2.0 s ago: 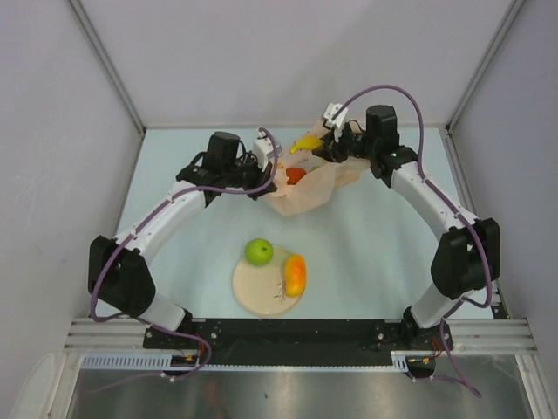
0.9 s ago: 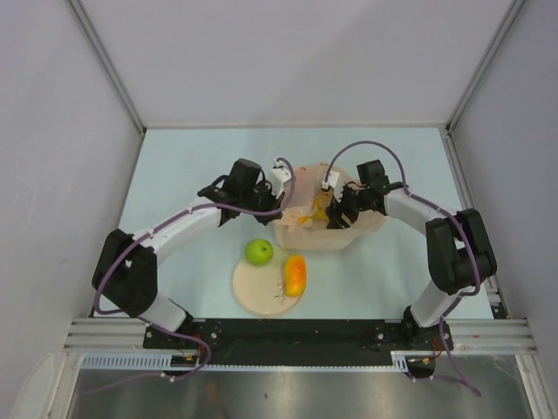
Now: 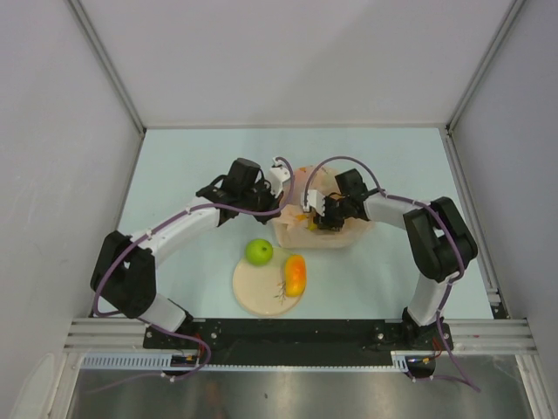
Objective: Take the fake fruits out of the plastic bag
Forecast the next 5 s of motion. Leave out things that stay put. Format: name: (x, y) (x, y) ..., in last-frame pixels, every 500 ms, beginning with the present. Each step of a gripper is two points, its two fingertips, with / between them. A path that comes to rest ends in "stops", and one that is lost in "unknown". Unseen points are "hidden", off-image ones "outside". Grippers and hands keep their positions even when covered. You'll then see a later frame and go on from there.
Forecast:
translucent plastic bag: (321, 212) (329, 203) (326, 206) (323, 208) (321, 210) (329, 213) (338, 211) (340, 209) (340, 209) stops
yellow banana: (313, 223) (327, 190) (325, 192) (323, 191) (324, 189) (305, 186) (268, 233) (249, 284) (255, 292) (269, 284) (274, 278)
small orange pumpkin: hidden hidden hidden hidden (320, 209) hidden (323, 203) hidden hidden hidden (321, 196)
yellow lemon: hidden (362, 214) (356, 221) (353, 224) (351, 228) hidden (345, 232) hidden hidden hidden (348, 217)
robot's left gripper: (281, 214)/(281, 214) (280, 211)/(281, 213) (304, 154)/(314, 171) (308, 190)/(315, 199) (317, 202)/(319, 205) (293, 166)/(293, 166) (235, 243)/(235, 243) (224, 280)/(224, 281) (238, 279)/(238, 279) (253, 277)/(253, 278) (261, 250)/(261, 252)
robot's right gripper: (319, 227)/(319, 216) (334, 188)/(337, 180) (331, 195)/(334, 187) (325, 196)/(329, 188) (326, 198)/(329, 190) (337, 203)/(352, 180) (349, 196)/(368, 176) (351, 200)/(370, 178) (351, 203)/(369, 181) (351, 205)/(369, 183) (350, 211)/(368, 189)

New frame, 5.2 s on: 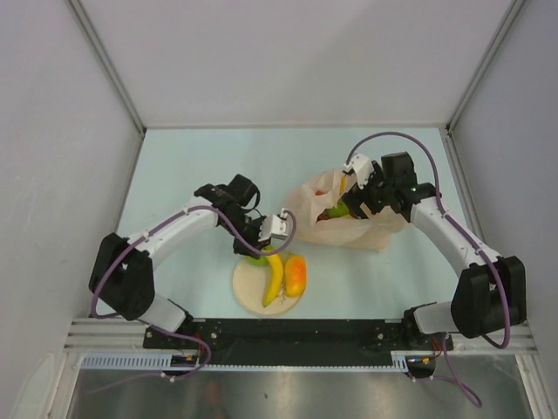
translucent plastic bag: (344, 214) (344, 216) (343, 219) (347, 221) (346, 219) (342, 214) (336, 210) (332, 198) (329, 199) (329, 208) (329, 216)
yellow banana: (275, 276) (282, 293) stops
green apple: (257, 252) (268, 254) (261, 258) (250, 261) stops
small orange pumpkin: (321, 196) (321, 197) (319, 207) (321, 209) hidden (319, 203) hidden hidden (326, 195) (328, 213) (328, 227)
red grape bunch: (323, 216) (324, 218) (328, 223) hidden (320, 220) (313, 217) (311, 217) (310, 214) (322, 207) hidden hidden
robot's left gripper: (260, 254)/(260, 258) (273, 226)/(271, 251) (284, 188)/(293, 215) (321, 186)/(325, 218) (327, 196)/(327, 196) (307, 181)/(307, 181) (304, 187)/(304, 187) (299, 192)/(299, 192) (287, 164)/(287, 164) (292, 162)/(292, 162) (287, 188)/(287, 188)
robot's right gripper: (351, 213)/(369, 191) (348, 215)/(365, 192) (343, 198)/(364, 174) (347, 195)/(364, 176) (344, 199)/(356, 182) (321, 214)/(325, 202) (311, 210)/(320, 191) (302, 197)/(308, 184) (325, 199)/(331, 184) (322, 214)/(327, 201) (323, 224)/(337, 208)

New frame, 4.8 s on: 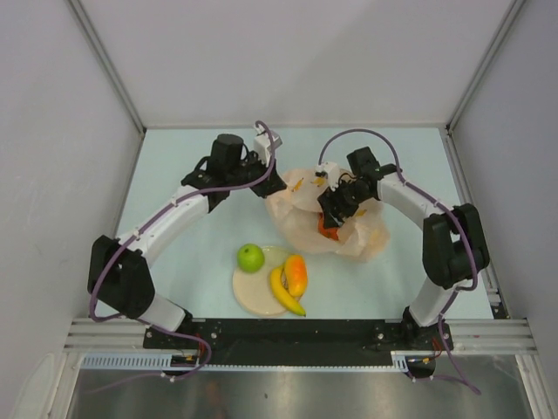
translucent plastic bag: (329, 215) (330, 218) (330, 219) (330, 216) (329, 217) (328, 218) (328, 218) (328, 218) (331, 218) (335, 219) (338, 227)
small orange pumpkin: (329, 226) (327, 228) (326, 231) (320, 224) (292, 260) (259, 302) (256, 302) (264, 311) (268, 315) stops
robot's left gripper: (287, 186)/(287, 186) (289, 185)/(289, 185) (289, 185)/(289, 185) (289, 185)/(289, 185) (256, 148)/(279, 162) (205, 160)/(233, 176) (209, 165)/(235, 180) (216, 161)/(241, 175) (264, 169)/(280, 189) (302, 202)/(308, 232) (304, 211)/(304, 211)
robot's right gripper: (324, 226)/(336, 212) (306, 229)/(313, 209) (319, 236)/(325, 218) (321, 226)/(324, 214) (285, 277)/(282, 262) (256, 306)/(254, 295) (246, 304)/(248, 285) (268, 278)/(271, 262) (332, 207)/(336, 201) (341, 217)/(346, 211) (373, 252)/(376, 244)

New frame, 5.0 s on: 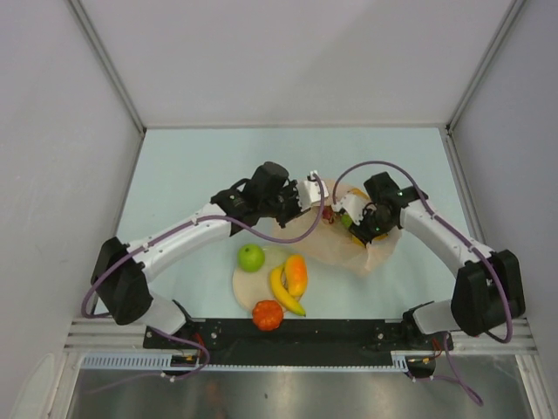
green lime-like fruit: (348, 220) hidden (350, 223) (350, 218) (334, 233) (298, 260) (275, 270) (274, 263) stops
robot's left gripper: (304, 212)/(304, 212) (313, 206)/(313, 206) (306, 196)/(306, 196) (306, 196)/(306, 196) (287, 158)/(301, 173) (232, 139)/(254, 153) (206, 153)/(229, 165) (210, 154)/(232, 167) (236, 165)/(256, 183) (285, 204)/(293, 234) (292, 214)/(292, 214)
robot's right gripper: (370, 250)/(373, 243) (358, 246)/(360, 233) (353, 225)/(358, 209) (351, 221)/(354, 210) (342, 218)/(345, 200) (298, 269)/(293, 252) (275, 261)/(274, 247) (271, 272)/(271, 249) (289, 245)/(292, 216) (329, 222)/(338, 201) (358, 247)/(362, 240)

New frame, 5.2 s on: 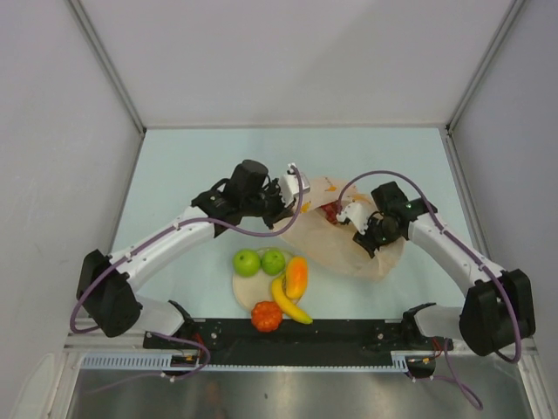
translucent plastic bag: (340, 229) (340, 227) (339, 226) (338, 222) (341, 210) (345, 193) (360, 211) (361, 209) stops
yellow lemon: hidden hidden hidden hidden hidden (337, 204) (308, 228) (286, 256) (265, 284) hidden hidden
red grape bunch: (331, 212) (331, 213) (330, 212) (329, 211) (323, 207) (315, 201) hidden hidden (331, 211) stops
robot's left gripper: (294, 214)/(294, 214) (299, 214)/(299, 214) (300, 215)/(300, 215) (299, 214)/(299, 214) (302, 198)/(302, 198) (301, 177)/(301, 177) (254, 144)/(274, 165) (203, 167)/(229, 181) (192, 178)/(219, 193) (200, 178)/(224, 191) (204, 181)/(227, 193)
robot's right gripper: (373, 257)/(376, 250) (356, 238)/(360, 229) (360, 241)/(369, 222) (364, 245)/(374, 226) (340, 208)/(350, 185) (332, 209)/(344, 189) (311, 234)/(316, 203) (259, 309)/(249, 282) (256, 307)/(245, 279) (263, 303)/(251, 271) (275, 326)/(258, 300)

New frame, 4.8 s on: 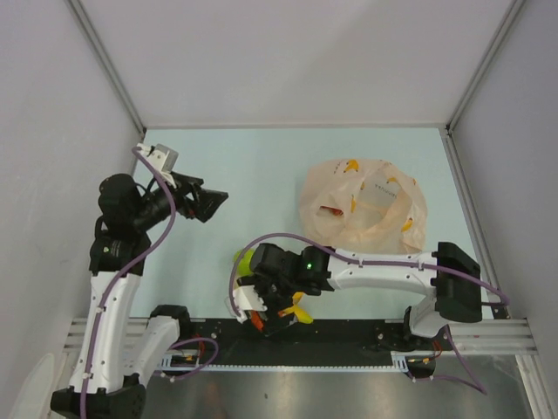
yellow banana: (287, 302) (287, 302) (287, 302) (288, 302) (289, 301) (289, 301) (281, 304) (273, 300) (273, 293) stops
small orange pumpkin: (265, 317) (264, 317) (263, 314) (260, 313) (251, 318) (244, 323) stops
yellow lemon: hidden (251, 289) (248, 288) (246, 288) (246, 292) (248, 293) (245, 289) (241, 286) (239, 285) (241, 287) (242, 288)
robot's right gripper: (273, 325)/(256, 295) (272, 324)/(257, 303) (273, 322)/(259, 306) (273, 309)/(264, 296) (282, 303)/(271, 282) (300, 313)/(296, 298) (298, 321)/(294, 308) (295, 313)/(293, 304) (284, 303)/(283, 293) (287, 312)/(285, 287) (263, 332)/(251, 304)

